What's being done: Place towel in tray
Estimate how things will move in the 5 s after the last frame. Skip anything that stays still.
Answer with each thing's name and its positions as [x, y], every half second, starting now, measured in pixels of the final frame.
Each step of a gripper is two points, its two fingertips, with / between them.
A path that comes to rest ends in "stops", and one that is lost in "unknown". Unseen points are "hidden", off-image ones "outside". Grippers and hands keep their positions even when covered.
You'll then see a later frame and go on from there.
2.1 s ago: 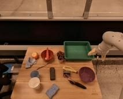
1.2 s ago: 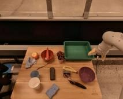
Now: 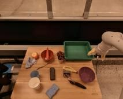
robot's right gripper: [90, 55]/[103, 59] [82, 51]/[94, 54] [69, 47]/[81, 47] [65, 47]/[77, 46] [63, 47]/[76, 46] [51, 49]/[63, 47] [40, 53]/[52, 49] [38, 54]/[50, 49] [32, 58]/[43, 53] [25, 63]/[36, 57] [24, 64]/[35, 58]

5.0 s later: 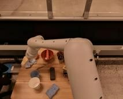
crumpled blue-gray towel: [31, 62] [31, 62] [31, 62] [31, 63] [31, 63] [30, 62] [30, 62] [29, 61] [29, 56] [36, 53] [49, 46]
robot's right gripper: [24, 64]/[35, 58] [25, 65]/[36, 59] [26, 64]/[36, 58] [26, 64]/[36, 58] [27, 65]/[37, 60] [30, 64]/[35, 61] [32, 63]/[33, 63] [32, 61]/[32, 60] [31, 56]/[32, 56] [39, 53]/[40, 53] [51, 47]/[52, 47]

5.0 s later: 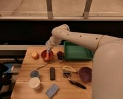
crumpled blue-gray towel: [49, 46] [49, 46] [51, 46] [57, 42] [65, 42] [68, 43] [70, 44] [73, 46] [75, 50] [75, 52] [75, 52]
robot's right gripper: [51, 47]/[52, 47] [52, 47]/[53, 47] [53, 46]/[54, 46] [59, 43]/[60, 42] [69, 43]/[69, 43] [70, 44]/[71, 44] [73, 44]/[74, 45] [75, 47]/[76, 47] [77, 51]/[77, 51] [77, 53]/[78, 53] [75, 53]/[79, 54]

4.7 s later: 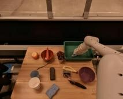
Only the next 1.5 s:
crumpled blue-gray towel: [75, 52] [74, 52] [73, 51] [73, 52]
robot's right gripper: [77, 53]/[78, 53] [74, 52]/[80, 54] [71, 50]/[80, 53] [71, 48]/[81, 50]

